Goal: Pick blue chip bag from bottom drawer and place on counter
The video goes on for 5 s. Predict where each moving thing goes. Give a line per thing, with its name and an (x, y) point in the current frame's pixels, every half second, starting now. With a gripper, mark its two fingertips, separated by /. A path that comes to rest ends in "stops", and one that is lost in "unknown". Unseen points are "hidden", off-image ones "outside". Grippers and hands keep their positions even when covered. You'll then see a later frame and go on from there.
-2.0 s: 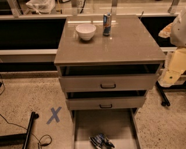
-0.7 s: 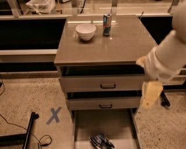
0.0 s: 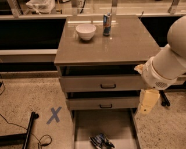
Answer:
robot gripper: (135, 69)/(143, 114) (130, 82)/(136, 123) (124, 104)/(130, 139) (121, 106)/(125, 139) (121, 106)/(123, 137) (121, 107)/(121, 135) (119, 110)/(119, 138) (116, 113)/(117, 140) (112, 120)/(114, 145) (110, 122)/(111, 147) (108, 125)/(109, 147)

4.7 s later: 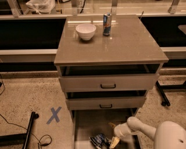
blue chip bag: (101, 141) (101, 141) (99, 140) (100, 139) (101, 135) (102, 131) (106, 134) (114, 135) (122, 124) (126, 105) (127, 80)
robot gripper: (109, 123)/(111, 148) (108, 126)/(109, 147) (106, 132)/(106, 141) (107, 132)/(107, 138) (109, 128)/(108, 133) (110, 123)/(110, 128) (114, 123)/(115, 128) (121, 122)/(121, 128) (129, 110)/(130, 117) (135, 92)/(136, 99) (137, 67)/(137, 75)

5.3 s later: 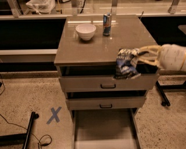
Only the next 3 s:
blue chip bag: (128, 63) (131, 46) (133, 42) (133, 41) (132, 41) (131, 42) (131, 45)
robot gripper: (138, 50)/(138, 58) (142, 32)/(142, 39) (144, 31)/(143, 36) (145, 30)/(143, 36) (143, 30)/(142, 36) (146, 27)/(141, 40) (155, 16)/(139, 51)

